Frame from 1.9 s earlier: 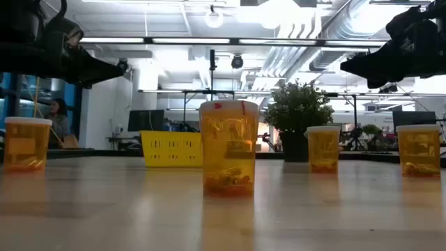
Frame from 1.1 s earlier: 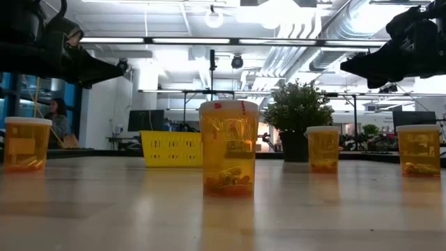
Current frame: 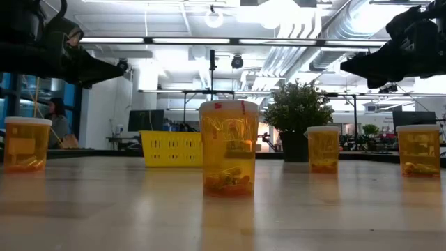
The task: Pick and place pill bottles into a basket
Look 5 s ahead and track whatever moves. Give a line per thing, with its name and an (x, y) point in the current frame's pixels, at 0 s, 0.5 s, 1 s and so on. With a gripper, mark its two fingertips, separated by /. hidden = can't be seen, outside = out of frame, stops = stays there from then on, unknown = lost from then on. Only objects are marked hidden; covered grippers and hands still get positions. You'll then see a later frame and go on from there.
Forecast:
robot's left gripper: (122, 74)/(120, 71) (122, 74)/(120, 71) (122, 74)/(120, 71) (122, 74)/(120, 71) (122, 74)/(120, 71) (122, 74)/(120, 71) (122, 74)/(120, 71) (122, 74)/(120, 71) (122, 74)/(120, 71) (121, 57)/(116, 50) (120, 32)/(114, 18)
robot's right gripper: (341, 67)/(341, 67) (341, 67)/(341, 67) (341, 67)/(341, 67) (341, 67)/(341, 67) (341, 67)/(341, 67) (341, 67)/(341, 67) (341, 67)/(341, 67) (341, 64)/(341, 64) (341, 62)/(340, 62) (349, 21)/(341, 31) outside/(341, 5)

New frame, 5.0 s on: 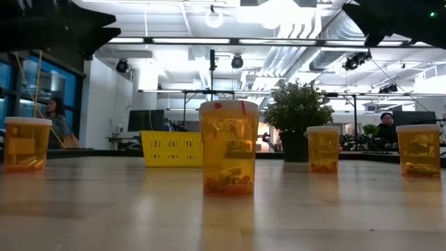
robot's left gripper: (120, 32)/(114, 18) (120, 36)/(115, 20) (121, 41)/(116, 24) (121, 44)/(118, 27) (121, 44)/(118, 28) (121, 47)/(118, 31) (121, 48)/(119, 32) stops
robot's right gripper: outside/(341, 5) (306, 16)/(306, 24) (316, 18)/(312, 32) (342, 34)/(334, 50) (376, 92)/(375, 100) (398, 107)/(410, 114) (400, 120)/(408, 120) (395, 125)/(402, 125) (402, 143)/(410, 143) (410, 143)/(410, 143) (417, 143)/(404, 143)

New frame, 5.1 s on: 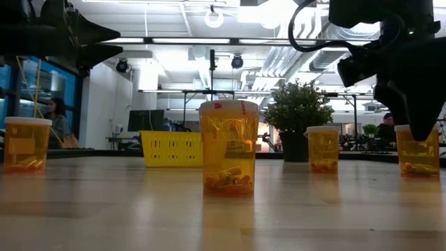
amber pill bottle with white cap: (417, 151) (417, 147) (416, 143) (388, 121) (319, 72) (269, 67) (238, 78) (218, 80) (207, 99) (203, 113) hidden
robot's right gripper: (419, 143)/(405, 143) (420, 143)/(409, 143) (421, 143)/(412, 143) (400, 112)/(393, 118) (315, 46)/(312, 57) (267, 57)/(266, 67) (239, 70)/(238, 79) (218, 74)/(217, 80) (204, 89)/(203, 94) (209, 108)/(208, 111) (205, 115)/(204, 119)

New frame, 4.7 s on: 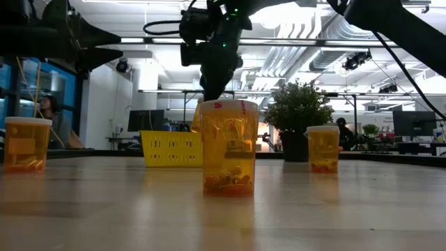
amber pill bottle with white cap: (202, 117) hidden hidden (169, 145) stops
robot's right gripper: (205, 110)/(204, 113) (204, 114)/(202, 119) (212, 116)/(210, 120) (213, 117)/(210, 121) (246, 102)/(244, 107) (254, 37)/(255, 46) (292, 27)/(284, 34) (314, 65)/(314, 70) (320, 105)/(319, 113) (305, 98)/(304, 104) (319, 126)/(313, 130)

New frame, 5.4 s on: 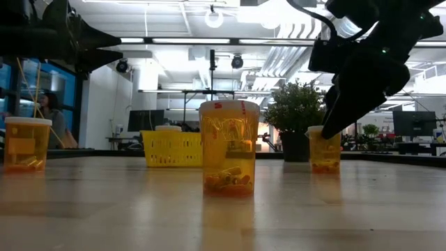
amber pill bottle with white cap: (325, 149) (324, 149) (318, 146) (272, 107) (234, 90) (206, 95) (204, 120) (206, 133) (202, 141) (198, 147) (198, 147)
robot's right gripper: (321, 138)/(316, 141) (324, 144)/(320, 145) (316, 141)/(314, 142) (270, 102)/(271, 106) (228, 66)/(231, 73) (201, 89)/(204, 94) (201, 114)/(205, 117) (201, 124)/(204, 126) (201, 124)/(206, 126) (209, 94)/(216, 100) (308, 59)/(308, 67)

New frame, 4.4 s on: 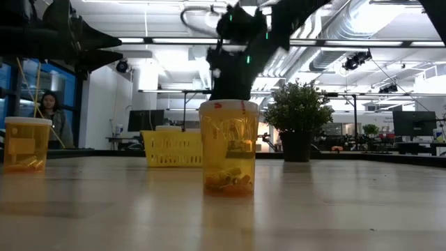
robot's right gripper: (204, 112)/(211, 116) (281, 61)/(283, 70) (384, 45)/(377, 59) outside outside outside outside outside outside outside outside

